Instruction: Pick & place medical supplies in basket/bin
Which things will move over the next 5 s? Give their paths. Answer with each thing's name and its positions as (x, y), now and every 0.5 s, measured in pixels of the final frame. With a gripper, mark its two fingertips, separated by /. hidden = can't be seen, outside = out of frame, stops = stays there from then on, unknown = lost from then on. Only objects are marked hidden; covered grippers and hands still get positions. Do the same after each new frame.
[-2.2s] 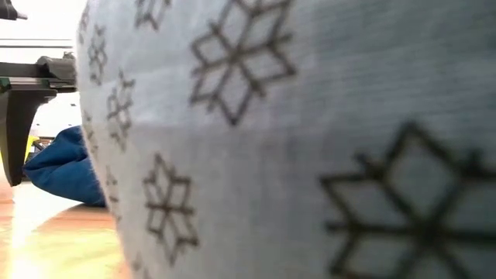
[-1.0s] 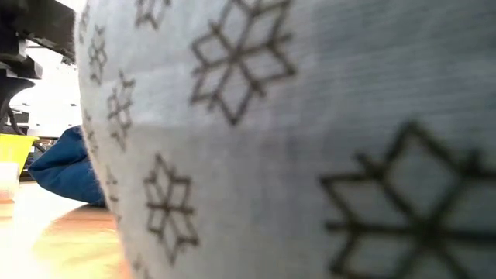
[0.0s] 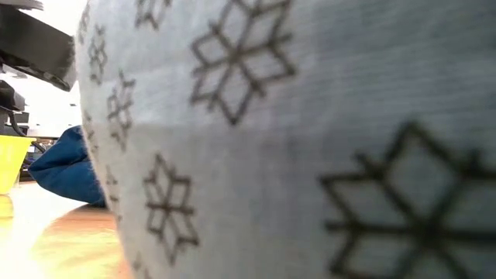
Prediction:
snowflake-patterned folded gown: (296, 135) (296, 135) (296, 135) (296, 135) (296, 135) (296, 135) (296, 135) (296, 135) (296, 135) (373, 136) (392, 136)
robot's left gripper: outside outside outside outside outside outside (68, 7)/outside outside (90, 6)/outside (92, 14)/outside (110, 19)/outside
robot's right gripper: (320, 52)/(316, 56) (320, 53)/(316, 58) (320, 54)/(316, 58) (320, 53)/(316, 58) (320, 53)/(316, 58) (320, 54)/(316, 59) (317, 45)/(313, 52) (344, 26)/(331, 22) outside outside outside

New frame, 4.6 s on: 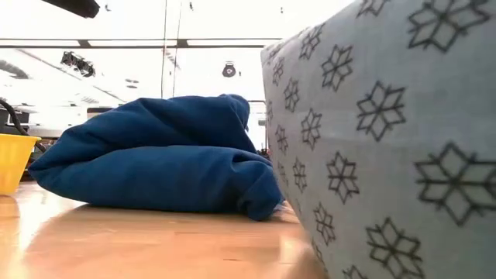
snowflake-patterned folded gown: (392, 136) (392, 136) (388, 137) (378, 139) (367, 140) (354, 141) stops
robot's left gripper: (97, 16)/outside (110, 19)/outside (109, 21)/(73, 3) (112, 20)/(79, 4) (116, 19)/(88, 5) (121, 22)/(97, 10) (127, 27)/(107, 18) (127, 29)/(106, 21) stops

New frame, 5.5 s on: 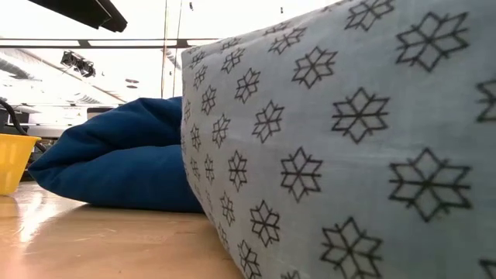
snowflake-patterned folded gown: (351, 143) (351, 143) (351, 143) (351, 143) (351, 143) (349, 143) (351, 140) (349, 143) (349, 147) (346, 152) (341, 153)
robot's left gripper: (124, 30)/(102, 22) (118, 37)/(89, 29) (118, 38)/(88, 29) (118, 37)/(89, 29) (117, 38)/(89, 29) (118, 37)/(90, 29) stops

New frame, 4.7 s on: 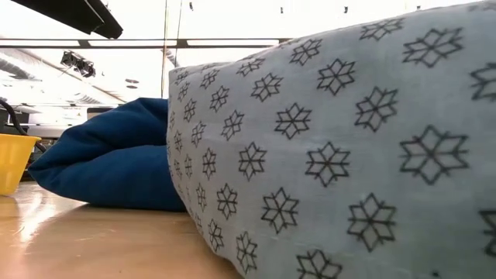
snowflake-patterned folded gown: (345, 154) (338, 153) (338, 155) (338, 156) (327, 165) (301, 174) (286, 128) (273, 54) (259, 12) (231, 30) (191, 39)
blue folded scrubs with white drawstring: (161, 159) (161, 159) (161, 159) (161, 159) (153, 158) (144, 157) (141, 157) stops
robot's left gripper: (118, 37)/(92, 27) (118, 37)/(93, 26) (119, 36)/(93, 25) (119, 36)/(93, 25) (119, 36)/(93, 24) (120, 35)/(95, 23) (119, 35)/(94, 23) (115, 29)/(86, 12) outside outside outside
robot's right gripper: outside outside outside outside/(494, 134) outside/(473, 152) (409, 243)/(360, 148) (382, 166)/(377, 155) outside outside outside outside

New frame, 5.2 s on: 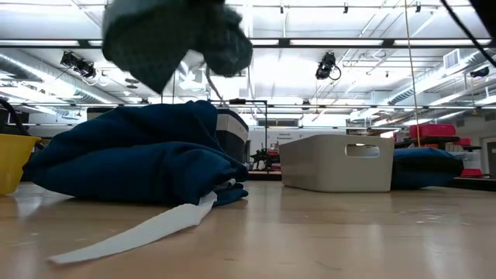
snowflake-patterned folded gown: (174, 36) (194, 96) hidden hidden hidden hidden hidden hidden hidden hidden hidden
blue folded scrubs with white drawstring: (139, 157) (139, 157) (139, 157) (139, 157) (139, 157) (139, 157) (139, 157) (139, 157) (139, 158) (137, 163) (135, 168)
robot's right gripper: outside (201, 72)/(201, 70) (204, 125)/(205, 117) (204, 84)/(204, 65) (203, 74)/(192, 59) (173, 102)/(171, 89) (196, 111)/(182, 93) (162, 54)/(167, 32) (130, 26)/(152, 13) (129, 82)/(149, 75) (146, 198)/(163, 168)

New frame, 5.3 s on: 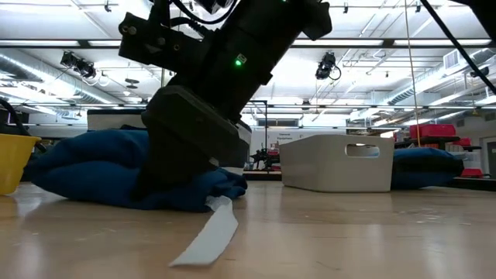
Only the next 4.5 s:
blue folded scrubs with white drawstring: (133, 170) (137, 167) (189, 140) (194, 97) (184, 51) (180, 60) (180, 104) (180, 126) stops
robot's right gripper: (145, 234)/(162, 193) (180, 220)/(181, 217) (216, 124)/(216, 121) (227, 16)/(228, 14) outside (198, 31)/(198, 29) (201, 82)/(201, 81) (190, 108)/(193, 104) (170, 62)/(185, 53) outside

